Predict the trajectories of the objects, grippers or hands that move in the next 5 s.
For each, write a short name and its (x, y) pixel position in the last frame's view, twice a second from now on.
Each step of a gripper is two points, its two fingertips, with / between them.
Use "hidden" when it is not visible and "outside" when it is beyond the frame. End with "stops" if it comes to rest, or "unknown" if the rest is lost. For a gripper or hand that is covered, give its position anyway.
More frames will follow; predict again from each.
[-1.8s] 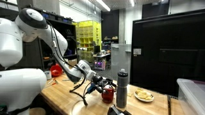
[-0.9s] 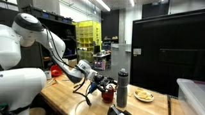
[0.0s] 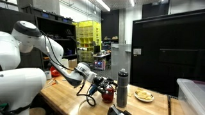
grey water bottle: (122, 89) (123, 89) (126, 89) (126, 90) (127, 90) (127, 90) (127, 90) (128, 90) (128, 90) (130, 92) (133, 93)
red mug: (108, 95) (108, 95) (108, 95) (109, 95) (110, 96) (111, 96) (112, 96) (114, 96) (114, 96) (116, 97) (118, 99)
gripper: (112, 93)/(118, 85) (115, 93)/(120, 86) (118, 94)/(123, 86) (120, 94)/(125, 85) (120, 93)/(125, 85) (122, 94)/(127, 87) (122, 95)/(127, 88) (124, 96)/(129, 89) (126, 96)/(130, 89) (126, 96)/(130, 89) (130, 98)/(134, 91)

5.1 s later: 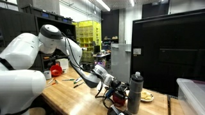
grey water bottle: (135, 94) (138, 92) (140, 91) (142, 86) (141, 82) (137, 79) (133, 77) (128, 75) (120, 77) (113, 79) (105, 77)
gripper: (132, 99)/(137, 93) (135, 100)/(140, 93) (135, 100)/(140, 92) (139, 94)/(144, 86) (136, 89)/(141, 81) (132, 87)/(136, 79) (128, 84)/(131, 76) (123, 82)/(125, 74) (116, 83)/(117, 75) (110, 84)/(110, 77) (103, 82)/(102, 75)

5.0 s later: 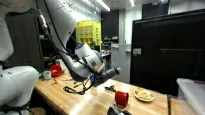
grey water bottle: (105, 77) (98, 81) (91, 90) (89, 95) (88, 96) (88, 96) (88, 97) stops
gripper: (103, 82)/(102, 75) (96, 84)/(95, 78) (88, 94)/(88, 87) (86, 98)/(86, 90) (85, 98)/(86, 90) (87, 100)/(87, 90) (92, 100)/(93, 90) (100, 97)/(100, 86) (104, 102)/(103, 90) (106, 106)/(104, 93) (100, 101)/(97, 92)

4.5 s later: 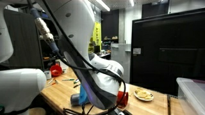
grey water bottle: (88, 99) (88, 99) (88, 99) (88, 99) (88, 99) (88, 99) (88, 99) (88, 99) (88, 96) (87, 93) (87, 93)
gripper: (106, 106)/(104, 93) (100, 100)/(96, 92) (91, 96)/(90, 94) (94, 97)/(94, 97) (97, 100)/(97, 100) (95, 100)/(95, 100) (91, 104)/(91, 104) (87, 106)/(87, 106) (92, 94)/(92, 94) (91, 85)/(91, 84) (99, 88)/(99, 88)

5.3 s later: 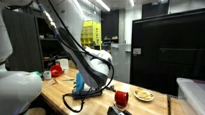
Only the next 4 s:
gripper: (100, 91)/(100, 91) (97, 88)/(97, 87) (94, 93)/(94, 92) (95, 97)/(95, 97) (92, 86)/(92, 85) (90, 82)/(90, 82) (97, 83)/(97, 83) (94, 83)/(94, 83) (90, 90)/(90, 90)

